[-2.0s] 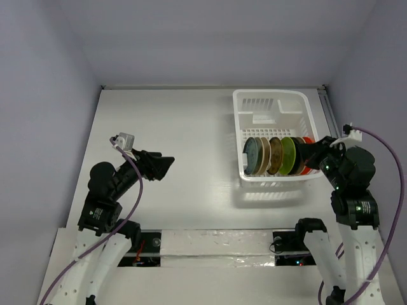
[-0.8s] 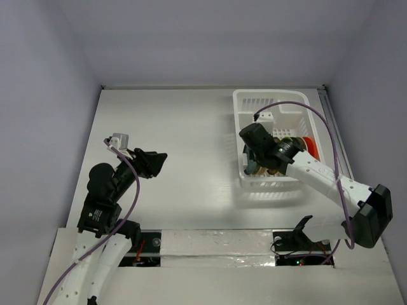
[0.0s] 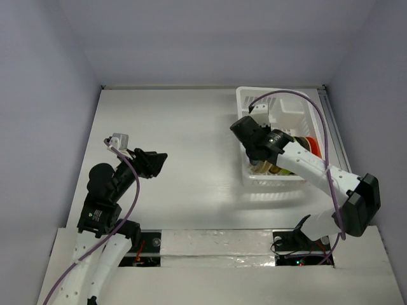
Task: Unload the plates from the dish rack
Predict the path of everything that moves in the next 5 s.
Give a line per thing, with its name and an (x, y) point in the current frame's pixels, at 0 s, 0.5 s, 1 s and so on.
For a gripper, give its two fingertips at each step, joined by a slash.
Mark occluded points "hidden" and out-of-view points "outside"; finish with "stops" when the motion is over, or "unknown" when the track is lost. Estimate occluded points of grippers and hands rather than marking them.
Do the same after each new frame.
blue patterned plate: (253, 149) (247, 135) (186, 145) (177, 161) stops
beige plate with small motifs: (260, 154) (258, 156) (258, 156) (258, 156) (258, 156) (258, 156) (258, 156) (258, 155) (259, 151) (259, 133) (220, 141)
left gripper: (167, 154)/(157, 153) (167, 154)/(157, 153) (161, 152)/(150, 152) stops
right gripper: (252, 144)/(256, 145) (251, 134)/(254, 136) (197, 143)/(198, 146) (188, 155)/(189, 161) (196, 152)/(198, 164) (244, 154)/(251, 159) (254, 153)/(261, 155) (256, 151)/(259, 152) (257, 146)/(261, 147) (261, 132)/(265, 134) (228, 140)/(231, 142)

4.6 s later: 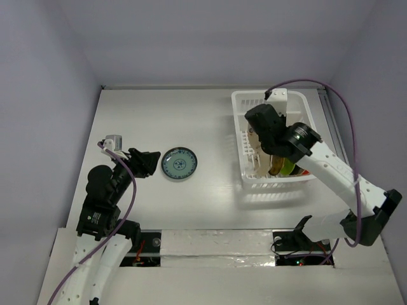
beige plate with small motifs: (258, 130) (214, 143) (176, 154) (179, 162) stops
cream plate with dark patch: (263, 157) (263, 157) (263, 157) (263, 157) (263, 157) (263, 157) (264, 156) (267, 151) (239, 145) (202, 140) (176, 156)
right gripper: (262, 130)/(266, 132) (223, 141)/(226, 143) (188, 152)/(191, 154) (189, 158)/(195, 162) (213, 148)/(217, 155) (242, 150)/(248, 154) (261, 150)/(267, 152) (264, 144)/(268, 145) (242, 141)/(245, 143) (214, 138)/(216, 141) (189, 152)/(191, 155)

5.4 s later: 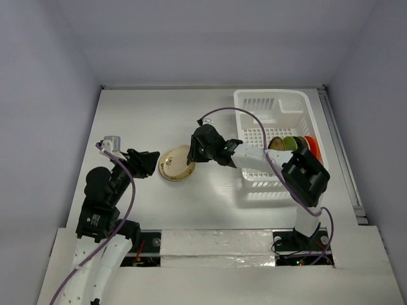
yellow plate with brown rim: (276, 156) (276, 156) (276, 156) (276, 156) (276, 156) (278, 151) (263, 134) (228, 130) (176, 158) (176, 161) (177, 163)
right gripper: (188, 158)/(189, 162) (193, 165)/(200, 165) (260, 146)/(268, 152) (272, 146)/(281, 149) (274, 147)/(279, 148) (274, 143)/(278, 144) (264, 133)/(267, 136) (237, 136)/(239, 139) (189, 153)/(191, 156) (184, 156)/(192, 158) (210, 150)/(219, 153)

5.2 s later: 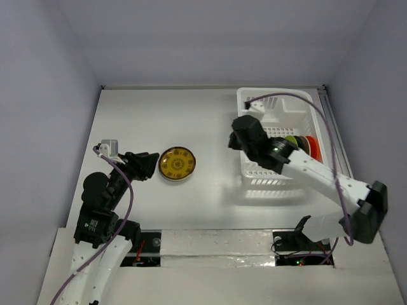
lime green plate: (288, 154) (288, 154) (288, 154) (288, 153) (288, 151) (275, 130) (233, 133) (178, 149) (173, 160) (174, 165) (174, 165)
right gripper: (229, 146)/(237, 149) (280, 145)/(289, 149) (285, 146)/(292, 147) (286, 145)/(290, 147) (286, 143)/(290, 144) (278, 129)/(281, 131) (242, 134)/(244, 137) (193, 147)/(195, 150) (186, 157)/(191, 160) (198, 155)/(205, 159) (245, 148)/(252, 152)

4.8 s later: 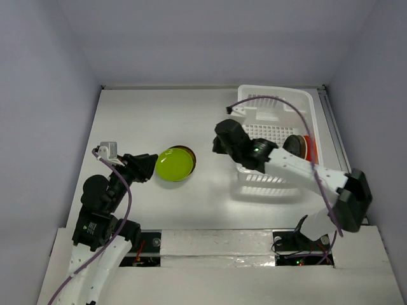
black plate: (291, 153) (291, 153) (290, 153) (290, 151) (286, 141) (270, 124) (204, 123) (170, 157) (173, 160) (175, 162) (176, 163)
cream plate with dark patch: (297, 154) (297, 154) (296, 153) (296, 152) (291, 158) stops
orange plate: (305, 154) (305, 154) (304, 154) (304, 153) (299, 157) stops
white plastic dish rack: (277, 133) (277, 133) (277, 132) (277, 131) (271, 134) stops
right gripper: (213, 149)/(218, 152) (282, 147)/(290, 151) (288, 146)/(295, 148) (289, 143)/(294, 144) (287, 135)/(290, 136) (281, 127)/(284, 130) (224, 125)/(225, 129) (186, 152)/(189, 155) (190, 154)/(194, 156) (193, 156)/(199, 158) (266, 138)/(274, 143)

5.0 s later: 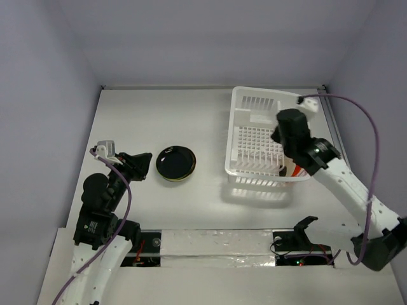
cream plate with dark patch: (289, 160) (289, 160) (287, 159) (289, 149) (284, 140) (275, 122) (188, 144) (172, 159) (174, 162) stops
orange plate: (296, 158) (296, 158) (296, 158) (297, 148) (288, 147) stops
white plastic dish rack: (268, 136) (268, 136) (268, 136) (269, 126) (262, 125) stops
right gripper: (271, 137)/(279, 142) (284, 149)/(293, 153) (284, 151)/(291, 154) (289, 142)/(293, 143) (284, 135)/(288, 137) (278, 126)/(281, 128) (200, 137)/(202, 140) (182, 150)/(185, 152) (186, 149)/(198, 151) (275, 144)/(284, 150) (285, 146)/(294, 151)

